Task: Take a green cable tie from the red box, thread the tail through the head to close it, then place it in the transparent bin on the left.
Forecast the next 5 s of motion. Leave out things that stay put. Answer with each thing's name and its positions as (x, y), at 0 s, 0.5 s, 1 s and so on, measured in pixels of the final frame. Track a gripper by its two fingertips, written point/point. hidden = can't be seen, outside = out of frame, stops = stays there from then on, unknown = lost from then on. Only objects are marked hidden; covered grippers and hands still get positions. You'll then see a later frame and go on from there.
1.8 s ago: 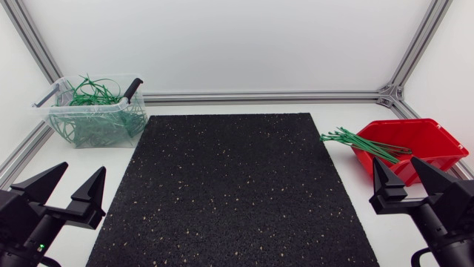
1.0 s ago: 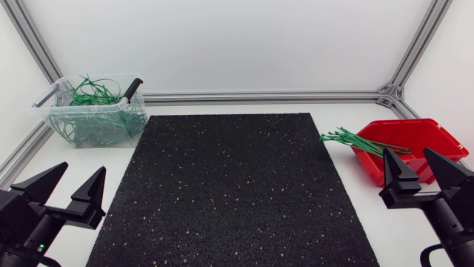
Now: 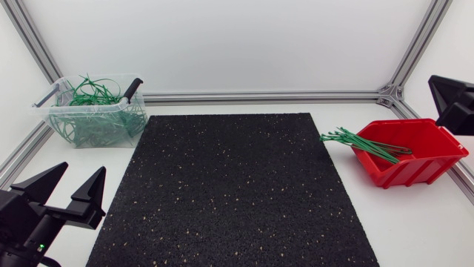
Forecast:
robot's right gripper: (425, 78)/outside (395, 57)/(438, 58) (370, 91)/(398, 80) (364, 124)/(373, 103) (361, 139)/(360, 116) (341, 152)/(339, 132) (329, 148)/(327, 131) (325, 150)/(324, 134) (322, 149)/(322, 138) (325, 151)/(324, 145) (328, 153)/(327, 147)

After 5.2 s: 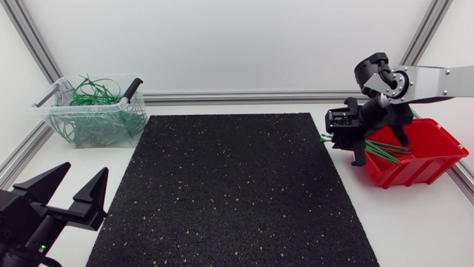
green cable tie: (365, 145) (365, 145) (365, 146) (366, 148) (369, 150) (371, 145) (378, 132) (388, 112) (398, 93) (385, 98) (351, 124)
robot's right gripper: (333, 150)/(332, 143) (332, 146)/(331, 139) (324, 147)/(324, 141) (331, 151)/(331, 145) (339, 153)/(338, 151) (345, 147)/(345, 147) (345, 133)/(345, 133) (366, 89)/(366, 89) (390, 49)/(390, 49) (379, 50)/(379, 50) (334, 70)/(334, 70)

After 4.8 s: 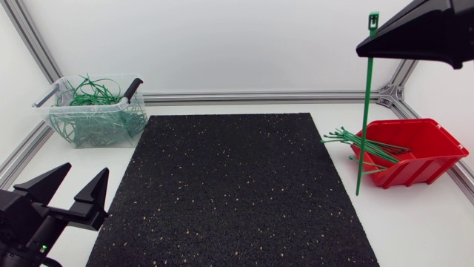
green cable tie: (367, 103) (327, 155) (293, 199) (281, 209) (268, 207) (254, 203) (245, 196) (242, 193) (242, 191) (240, 179) (239, 184)
robot's left gripper: (73, 165)/(112, 170) (73, 165)/(113, 170) (73, 165)/(112, 170) (75, 165)/(113, 171) (106, 170)/(136, 182) (160, 173)/(176, 193) (214, 167)/(230, 192) (236, 155)/(253, 176) (239, 153)/(249, 163) (242, 155)/(244, 156) (242, 155)/(243, 155)
robot's right gripper: (352, 54)/(352, 54) (297, 101)/(297, 101) (267, 156)/(267, 156) (257, 170)/(257, 170) (245, 169)/(245, 169) (231, 160)/(231, 160) (226, 145)/(226, 145) (228, 139)/(228, 139) stops

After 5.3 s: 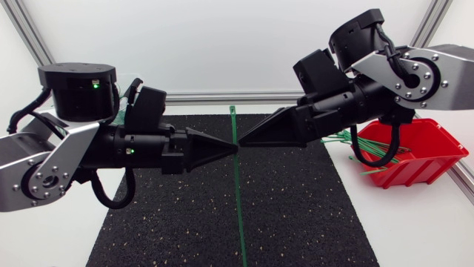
robot's left gripper: (238, 151)/(238, 151) (234, 146)/(234, 146) (235, 148)/(235, 148) (236, 148)/(237, 148) (232, 131)/(242, 135) (230, 123)/(240, 124) (232, 122)/(238, 122) (234, 120)/(237, 120) (236, 122)/(239, 122) (238, 122)/(239, 123) (241, 124)/(241, 124)
robot's right gripper: (235, 145)/(236, 142) (237, 169)/(238, 163) (230, 174)/(231, 168) (226, 170)/(226, 168) (228, 173)/(228, 172) stops

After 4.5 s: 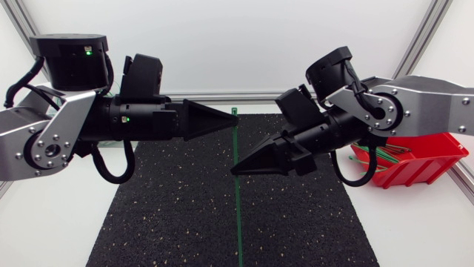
green cable tie: (237, 191) (234, 191) (231, 192) (226, 192) (217, 191) (208, 189) (200, 187) stops
robot's left gripper: (238, 122)/(239, 123) (241, 124)/(241, 124) (238, 130)/(238, 130) (231, 124)/(231, 124) (218, 121)/(218, 121) (207, 116)/(207, 116) (199, 111)/(199, 111) (200, 113)/(200, 113) (202, 111)/(202, 111) (201, 115)/(201, 115) (200, 116)/(200, 116)
robot's right gripper: (228, 173)/(228, 173) (228, 173)/(228, 173) (233, 177)/(234, 176) (249, 186)/(254, 172) (252, 180)/(261, 162) (240, 190)/(246, 165) (231, 175)/(234, 149) (220, 171)/(216, 149) (207, 188)/(199, 170) (203, 217)/(190, 209) (204, 232)/(192, 229)

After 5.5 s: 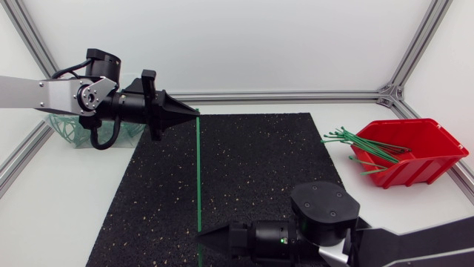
green cable tie: (199, 190) (199, 190) (199, 189) (199, 188) (200, 186) (201, 180) (207, 180) (216, 186) (218, 203) (216, 208) (213, 217)
robot's left gripper: (200, 117)/(200, 117) (200, 117)/(200, 117) (201, 117)/(201, 117) (201, 118)/(201, 118) (201, 118)/(201, 118) (201, 118)/(201, 118) (207, 126)/(207, 126) (212, 136)/(212, 136) (216, 144)/(216, 143) (214, 146)/(214, 146) (209, 143)/(209, 143)
robot's right gripper: (201, 239)/(192, 238) (200, 243)/(195, 243) (200, 243)/(197, 243) (196, 240)/(193, 239) (198, 231)/(197, 231) (187, 211)/(187, 211) (193, 210)/(193, 210) (198, 228)/(198, 228) (208, 231)/(208, 231) (204, 217)/(204, 217) (193, 225)/(193, 225)

